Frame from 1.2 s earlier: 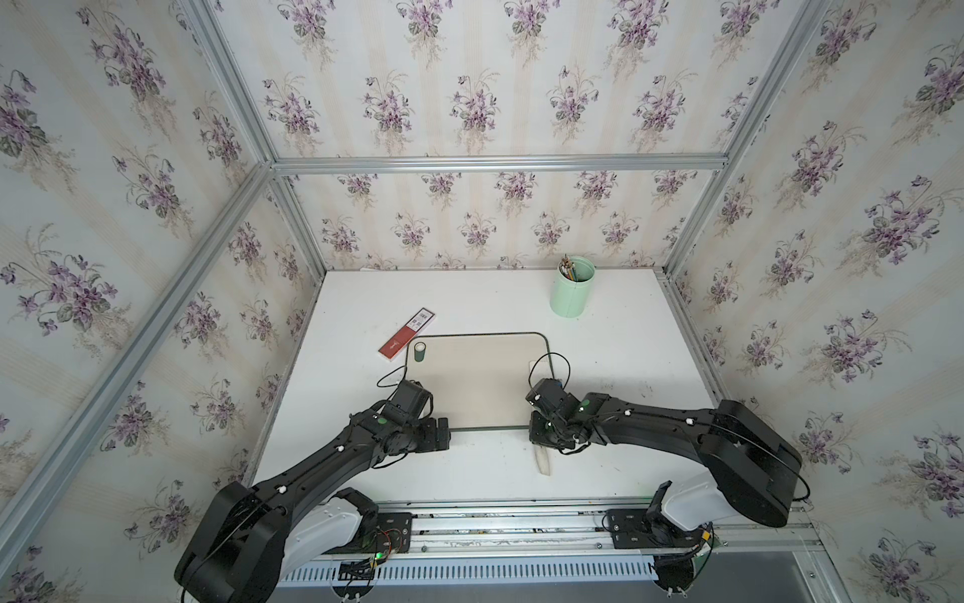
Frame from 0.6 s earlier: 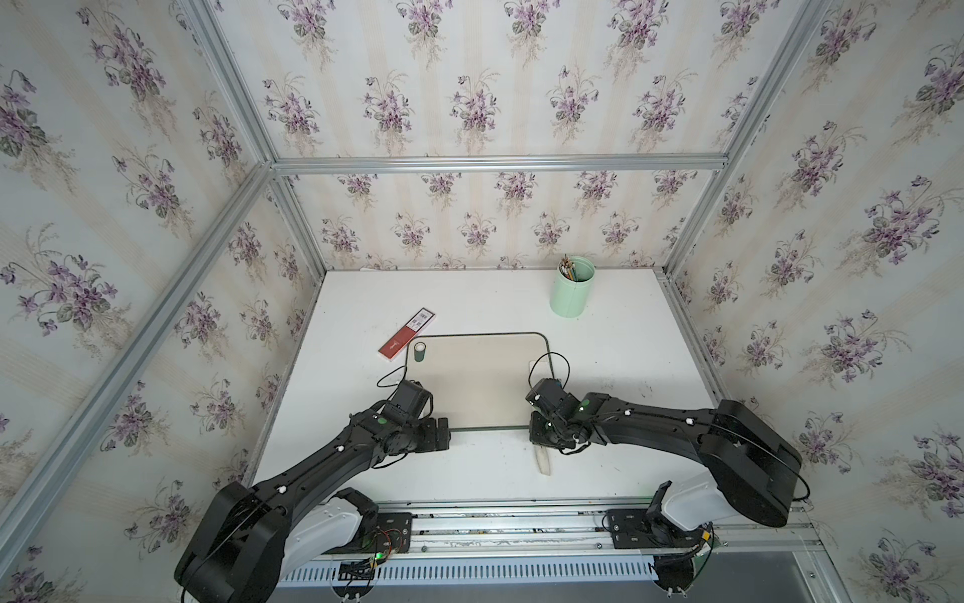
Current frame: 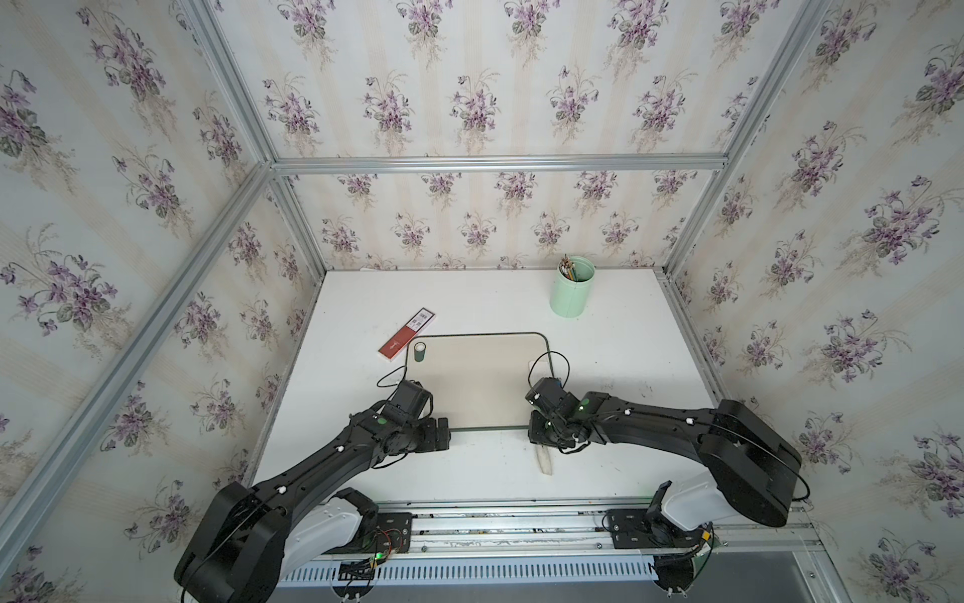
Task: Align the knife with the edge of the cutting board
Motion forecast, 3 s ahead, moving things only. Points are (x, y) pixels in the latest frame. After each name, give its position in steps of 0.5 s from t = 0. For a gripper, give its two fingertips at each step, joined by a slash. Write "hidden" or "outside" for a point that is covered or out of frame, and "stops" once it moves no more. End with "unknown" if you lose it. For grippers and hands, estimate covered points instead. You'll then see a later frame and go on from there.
robot's left gripper: (413, 441)/(449, 436) (413, 427)/(449, 423) (371, 385)/(414, 382) (343, 375)/(383, 372) (365, 349)/(402, 351) stops
robot's right gripper: (530, 433)/(545, 436) (521, 400)/(549, 401) (574, 356)/(610, 358) (624, 363)/(665, 371) (621, 359)/(661, 367) (623, 343)/(661, 351) (618, 340)/(656, 346)

